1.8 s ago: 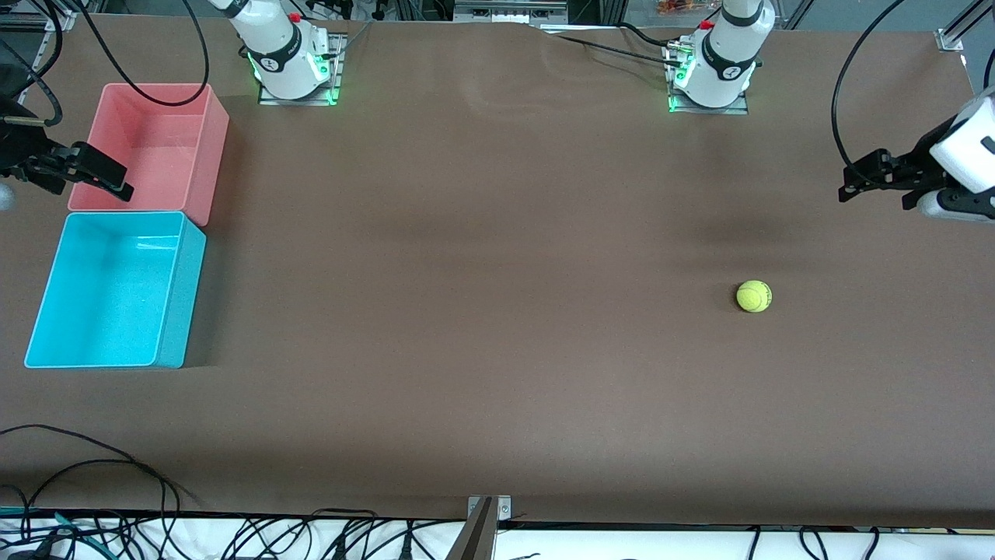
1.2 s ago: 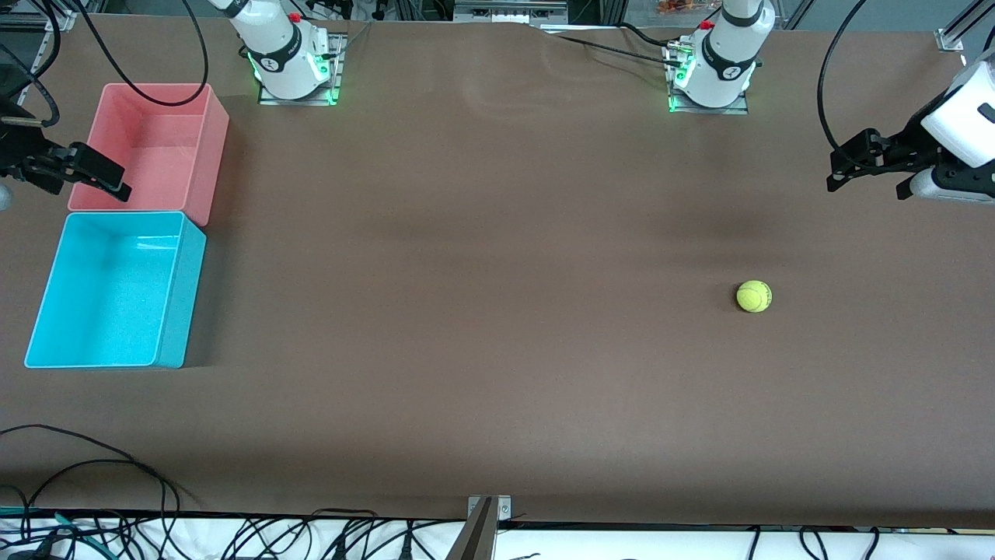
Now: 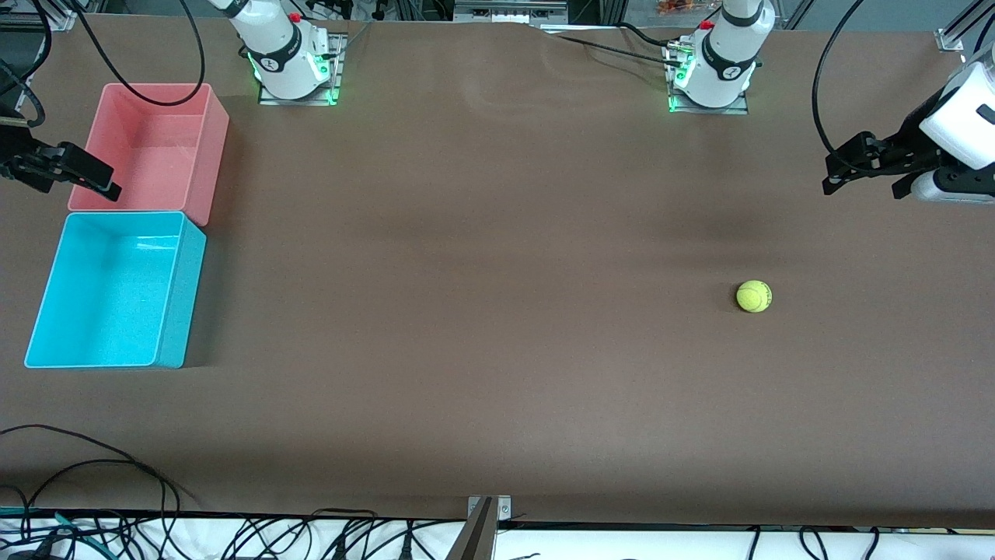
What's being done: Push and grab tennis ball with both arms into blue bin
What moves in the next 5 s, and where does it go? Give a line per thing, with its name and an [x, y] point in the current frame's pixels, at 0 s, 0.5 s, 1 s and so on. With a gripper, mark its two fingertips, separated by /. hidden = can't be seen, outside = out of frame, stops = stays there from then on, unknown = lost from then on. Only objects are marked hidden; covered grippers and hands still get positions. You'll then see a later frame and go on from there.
robot's left gripper: [828, 187]/[892, 191] [832, 187]/[895, 190] [846, 187]/[911, 188] [846, 188]/[910, 188] [845, 188]/[910, 189] [845, 188]/[910, 189] [845, 189]/[909, 189] [845, 190]/[909, 190] [834, 200]/[897, 201] [828, 207]/[889, 208] [829, 216]/[889, 217]

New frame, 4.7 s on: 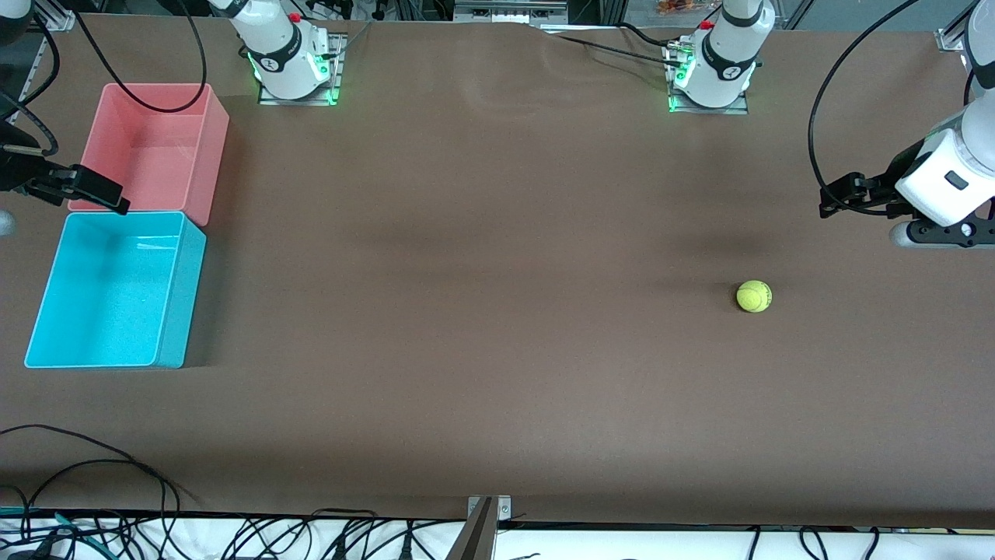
robot's left gripper: [825, 209]/[886, 210] [826, 231]/[885, 231] [823, 245]/[878, 243] [817, 238]/[869, 251] [815, 245]/[844, 265] [815, 269]/[815, 269] [807, 287]/[807, 288] [795, 293]/[795, 293] [790, 303]/[790, 303] stops

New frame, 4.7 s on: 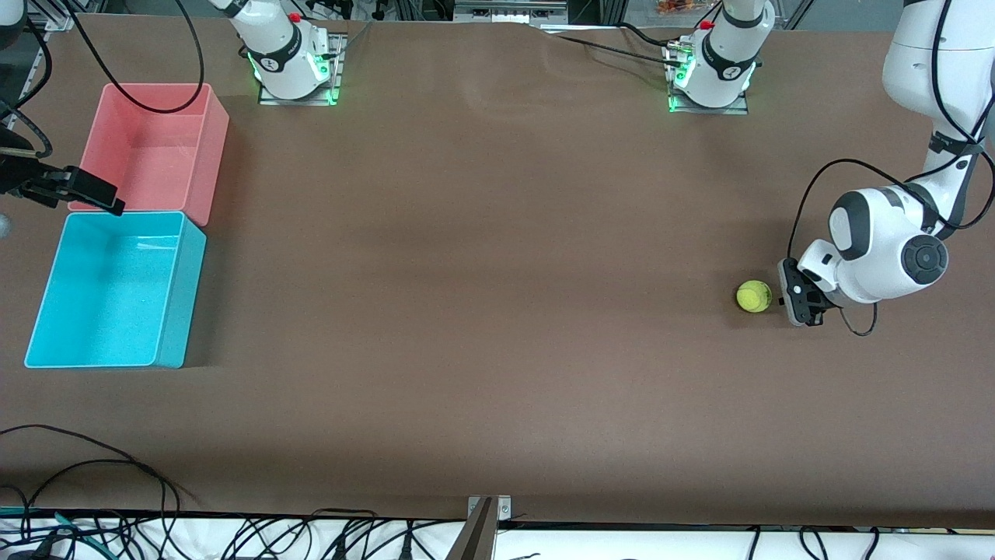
yellow tennis ball: [754, 296] [754, 296] [725, 294] [613, 270] [495, 244] [376, 219] [286, 201] [235, 193] [242, 189] stops
robot's left gripper: [784, 302]/[784, 302] [782, 301]/[782, 302] [748, 303]/[748, 304] [661, 298]/[662, 298] [681, 296]/[691, 312] [726, 297]/[749, 330] [752, 269]/[782, 305] [755, 262]/[786, 298] [757, 263]/[787, 298] [775, 266]/[812, 301] [796, 258]/[839, 293]
robot's right gripper: [59, 202]/[119, 209] [59, 202]/[119, 209] [59, 203]/[119, 210] [60, 203]/[119, 210] [61, 204]/[120, 211] [61, 204]/[120, 211] [61, 204]/[121, 211] [61, 204]/[121, 211] [62, 204]/[122, 211] [89, 198]/[147, 203] [154, 198]/[210, 195]

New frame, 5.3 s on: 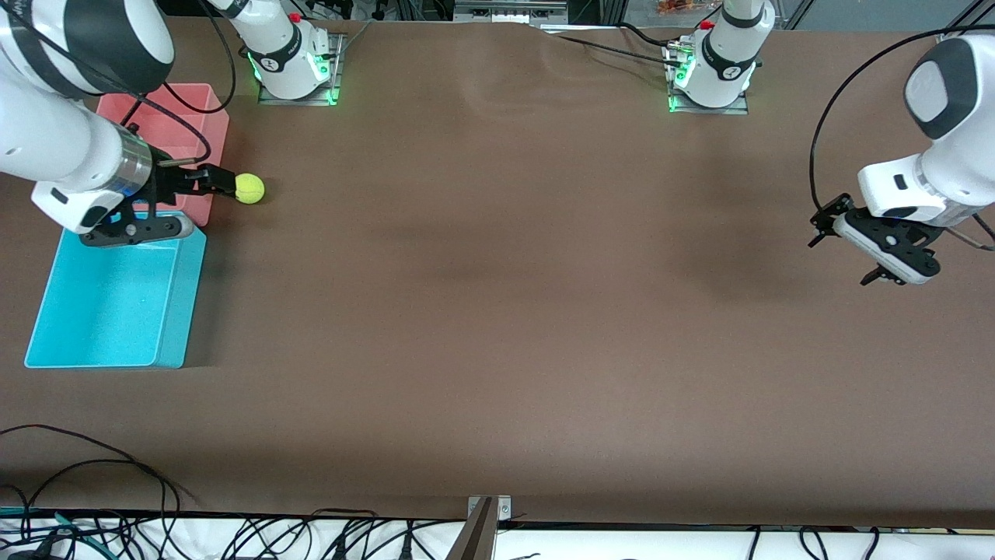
robot's left gripper: [815, 244]/[863, 278] [833, 211]/[886, 244] [856, 174]/[914, 206] [853, 163]/[915, 190] [853, 163]/[915, 190] [848, 162]/[910, 190] [848, 163]/[911, 189] [855, 166]/[919, 186] [855, 154]/[921, 161] [858, 150]/[924, 154] [851, 152]/[916, 157]
robot's right gripper: [175, 199]/[230, 192] [199, 200]/[249, 178] [216, 210]/[255, 177] [215, 213]/[248, 179] [226, 215]/[246, 177] [244, 211]/[255, 174] [246, 215]/[254, 179] [242, 220]/[248, 185] [244, 218]/[249, 183] [241, 216]/[248, 180] [236, 214]/[243, 177]

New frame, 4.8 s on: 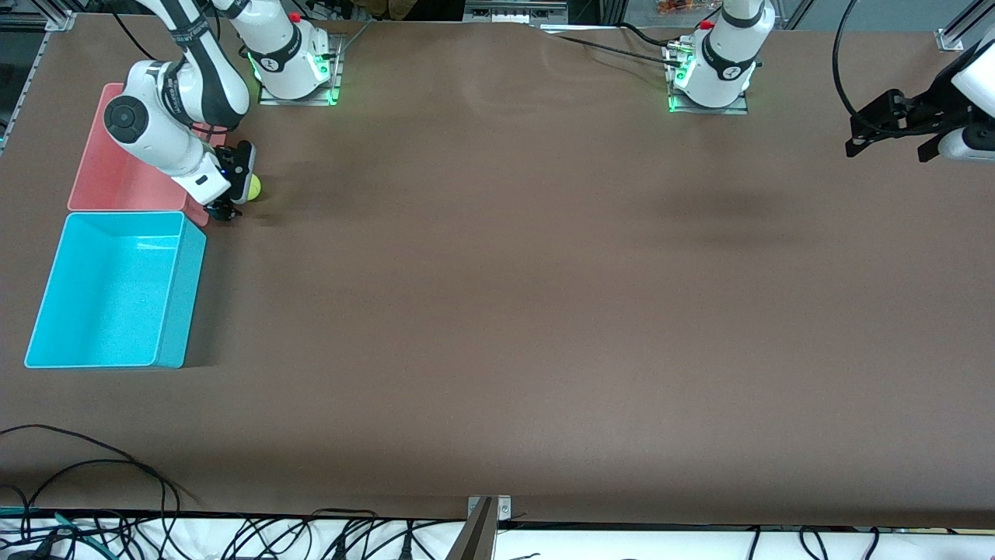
yellow tennis ball: [246, 187] [244, 187] [244, 187] [244, 187] [244, 188] [244, 188] [243, 197] [234, 208] [164, 220] [109, 240] [99, 257]
robot's right gripper: [238, 214]/[245, 178] [236, 209]/[242, 172] [234, 208]/[241, 171] [244, 207]/[250, 171] [246, 208]/[252, 173] [247, 205]/[252, 180] [244, 209]/[250, 184] [238, 227]/[246, 197] [164, 238]/[182, 211] [96, 257]/[119, 233] [93, 268]/[116, 248]

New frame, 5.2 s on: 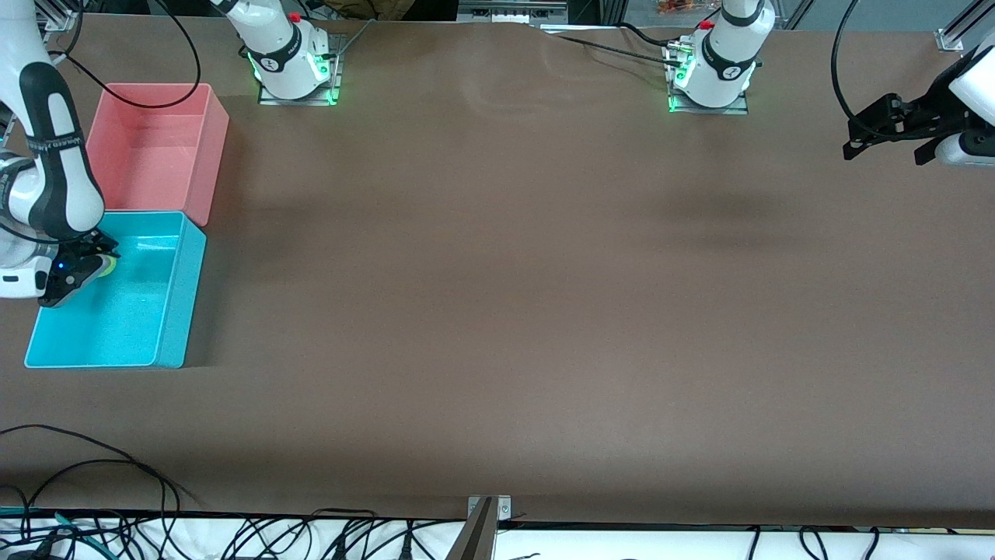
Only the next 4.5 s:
robot's right gripper: [92, 276]/[116, 256] [96, 285]/[120, 267] [89, 292]/[124, 265] [85, 294]/[119, 266] [62, 299]/[100, 269] [86, 321]/[127, 291] [104, 324]/[149, 296] [111, 315]/[162, 286] [112, 265]/[177, 247] [82, 229]/[147, 222]

